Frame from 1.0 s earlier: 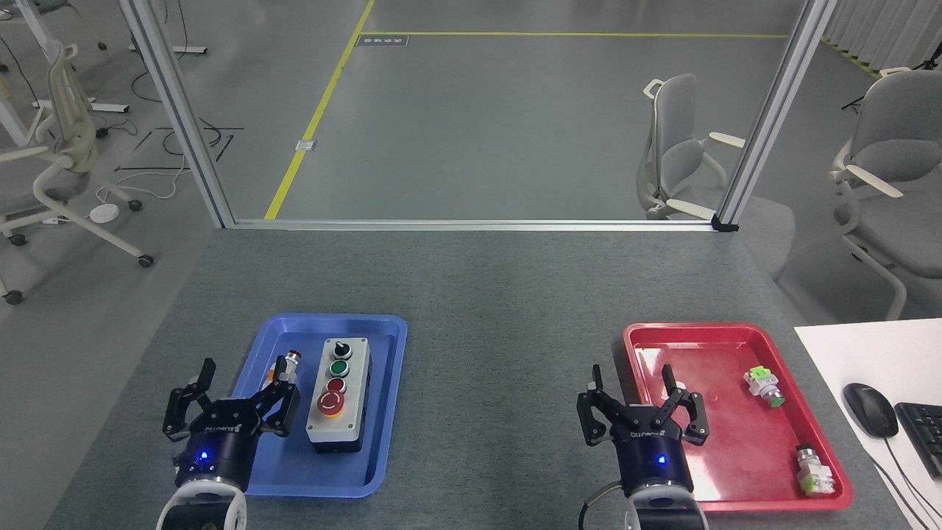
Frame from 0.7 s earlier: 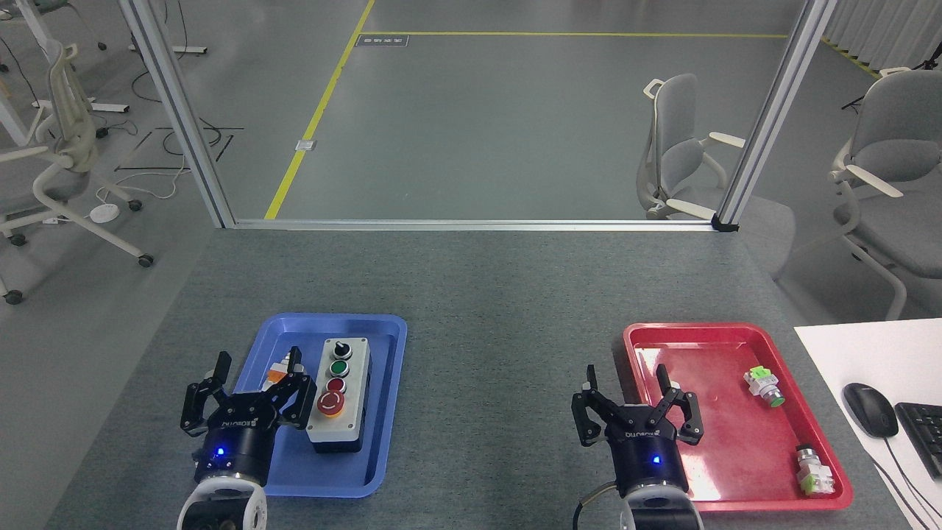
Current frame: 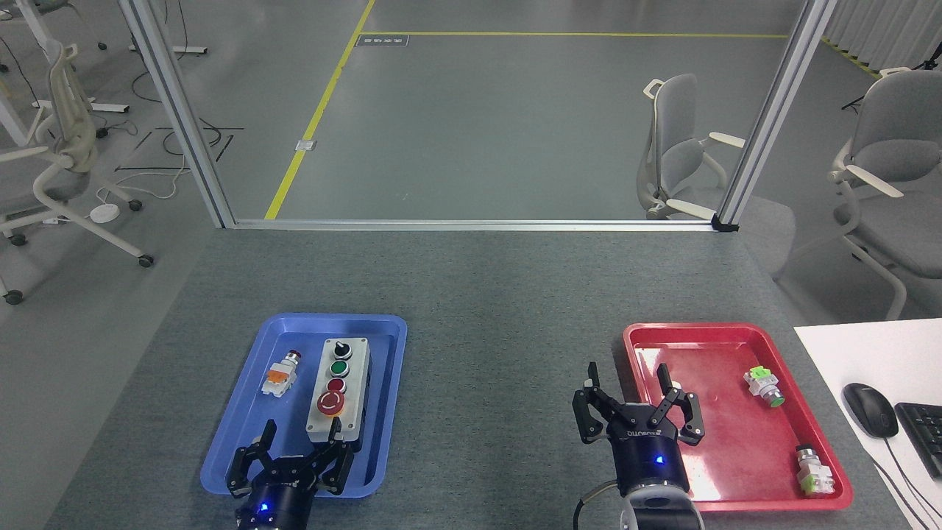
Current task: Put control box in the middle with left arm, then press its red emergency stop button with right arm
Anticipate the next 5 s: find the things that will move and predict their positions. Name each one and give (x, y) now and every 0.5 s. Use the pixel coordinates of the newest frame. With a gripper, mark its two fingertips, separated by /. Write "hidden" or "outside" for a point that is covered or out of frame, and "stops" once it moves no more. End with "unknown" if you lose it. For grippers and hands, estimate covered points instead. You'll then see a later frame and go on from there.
gray control box with buttons: (340, 395) (340, 395) (340, 395) (343, 392) (350, 372) (405, 351) (507, 385) (539, 408) (540, 412) (537, 412) (531, 414)
robot's left gripper: (271, 422)/(331, 418) (291, 428)/(349, 424) (301, 418)/(358, 414) (315, 418)/(369, 413) (352, 398)/(352, 398) (388, 350)/(388, 350) (515, 399)/(515, 399) (534, 420)/(534, 420) (509, 405)/(554, 435) (507, 404)/(556, 437) (424, 424)/(473, 457)
robot's right gripper: (656, 364)/(593, 364) (656, 365)/(593, 364) (654, 365)/(591, 364) (651, 365)/(589, 364) (652, 365)/(589, 364) (653, 364)/(590, 364) (654, 364)/(591, 363) (653, 366)/(590, 365) (650, 371)/(588, 371) (644, 370)/(583, 371) (603, 365)/(593, 366)

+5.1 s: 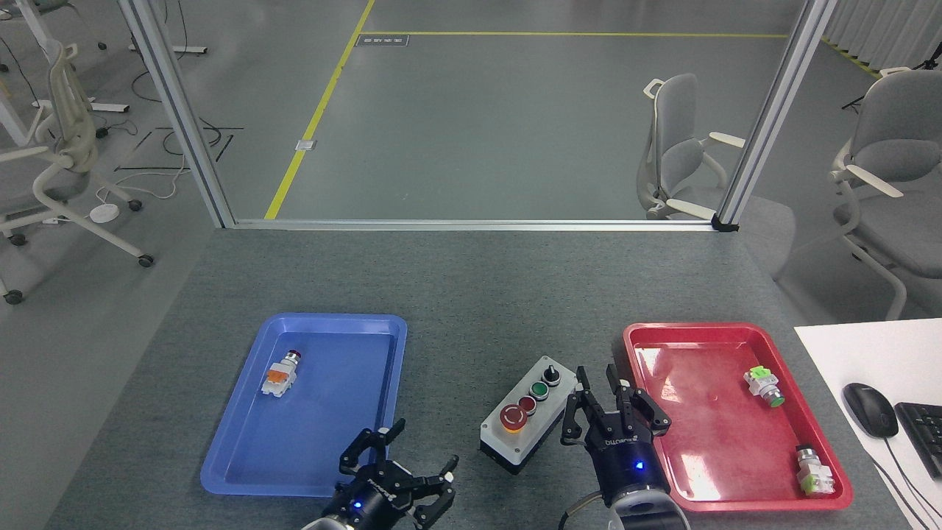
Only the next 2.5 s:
robot's left gripper: (401, 420)/(451, 451) (185, 357)/(246, 357) (154, 347)/(215, 330) (160, 346)/(220, 329) (178, 354)/(237, 338) (226, 379)/(281, 363)
robot's right gripper: (593, 366)/(589, 366) (538, 379)/(538, 379) (510, 403)/(510, 403) (512, 409)/(512, 409) (602, 364)/(546, 374) (658, 364)/(599, 364)

